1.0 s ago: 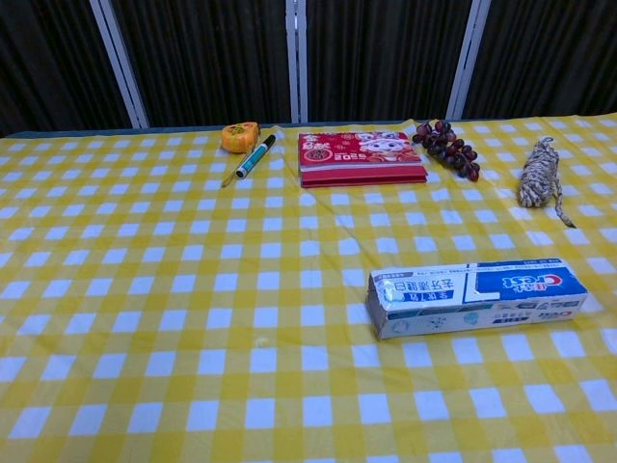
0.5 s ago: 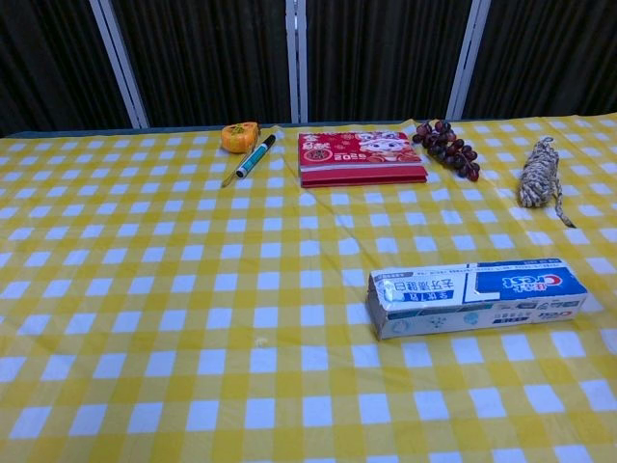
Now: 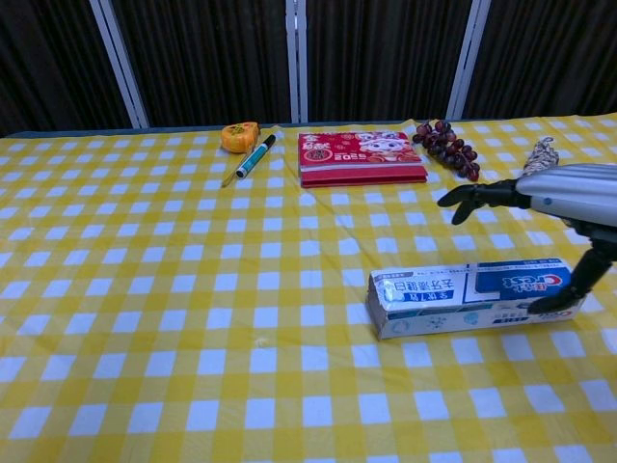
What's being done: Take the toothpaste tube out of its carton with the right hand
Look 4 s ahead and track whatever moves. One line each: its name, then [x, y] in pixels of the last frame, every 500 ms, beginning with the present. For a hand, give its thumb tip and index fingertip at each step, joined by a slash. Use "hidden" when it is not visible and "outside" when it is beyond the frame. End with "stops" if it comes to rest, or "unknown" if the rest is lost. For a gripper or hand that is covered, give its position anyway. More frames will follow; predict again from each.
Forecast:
blue and white toothpaste carton: [476, 297] [476, 297] [470, 290] [478, 198] [494, 104] [521, 42] [536, 37] [503, 147] [476, 248]
blue and white toothpaste tube: hidden hidden hidden hidden hidden [448, 135] [438, 154] [475, 189] [494, 201]
five-fingered robot hand: [529, 310]/[439, 204] [486, 329]/[414, 252] [465, 299]/[424, 260] [483, 207]/[434, 168] [518, 113]/[457, 74] outside outside [511, 211]/[455, 175] [516, 245]/[432, 171]

